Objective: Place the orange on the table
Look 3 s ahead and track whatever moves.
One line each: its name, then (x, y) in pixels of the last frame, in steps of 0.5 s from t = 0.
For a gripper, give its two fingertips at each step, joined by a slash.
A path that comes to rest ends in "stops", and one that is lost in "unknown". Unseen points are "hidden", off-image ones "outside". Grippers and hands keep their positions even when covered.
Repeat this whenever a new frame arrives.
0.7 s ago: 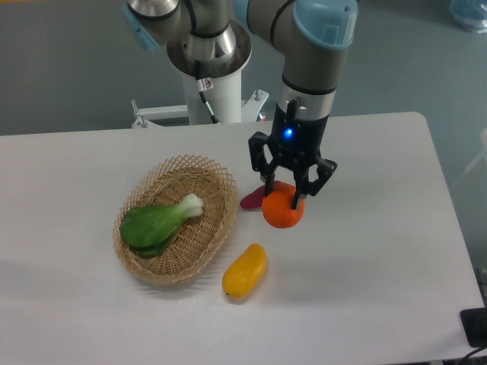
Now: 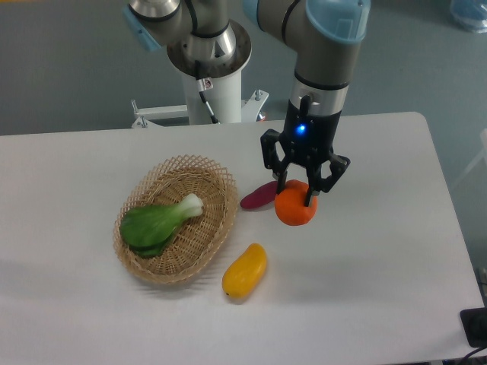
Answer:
orange: (295, 205) (315, 205) (323, 217) (331, 228) (329, 229) (324, 227) (320, 225)
gripper: (303, 202)/(284, 194) (320, 204)/(303, 195) (337, 218)/(320, 209) (342, 229)/(327, 221) (323, 231)/(308, 223) (328, 229)/(314, 220) (343, 232)/(306, 212)

